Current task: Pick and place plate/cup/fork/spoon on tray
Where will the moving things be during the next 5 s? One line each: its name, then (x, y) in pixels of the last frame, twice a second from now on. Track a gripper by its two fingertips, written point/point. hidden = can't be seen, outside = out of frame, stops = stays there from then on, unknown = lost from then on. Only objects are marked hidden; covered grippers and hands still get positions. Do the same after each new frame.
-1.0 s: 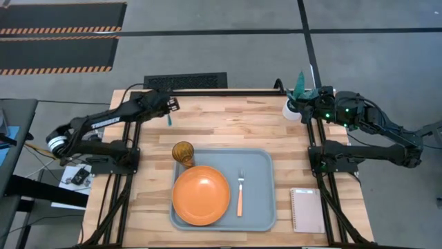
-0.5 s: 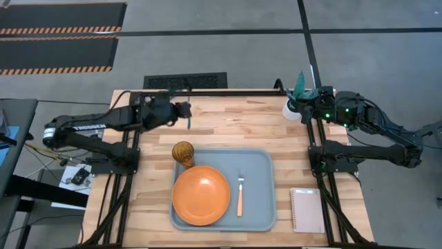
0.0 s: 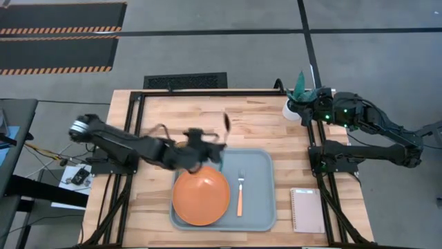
spoon with teal handle: (224, 141) (257, 173) (254, 181) (251, 187) (251, 190) stops
robot's left gripper: (225, 144)/(225, 144) (257, 176)/(257, 176) (253, 186)/(253, 186) (251, 189)/(251, 189) (251, 191)/(251, 191) (250, 192)/(250, 192) (249, 192)/(251, 192) (254, 190)/(256, 190) (237, 148)/(239, 150) (158, 112)/(159, 114) (132, 118)/(132, 119)
robot's right gripper: (290, 106)/(294, 103) (291, 108)/(295, 105) (291, 110)/(296, 107) (291, 110)/(296, 106) (291, 110)/(296, 106) (291, 110)/(296, 106) (291, 110)/(296, 106) (290, 111)/(294, 107) (289, 107)/(293, 103) (315, 98)/(315, 91) (310, 102)/(310, 96)

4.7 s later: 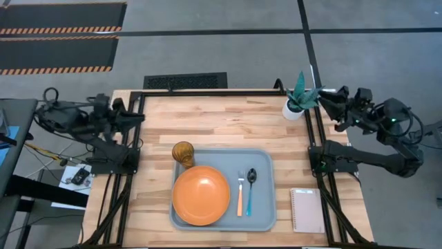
robot's left gripper: (147, 116)/(147, 118) (136, 129)/(135, 130) (160, 159)/(159, 161) (166, 157)/(165, 159) (169, 150)/(169, 152) stops
robot's right gripper: (318, 98)/(317, 92) (304, 113)/(304, 106) (289, 130)/(286, 123) (280, 132)/(280, 125) (276, 136)/(277, 130) stops

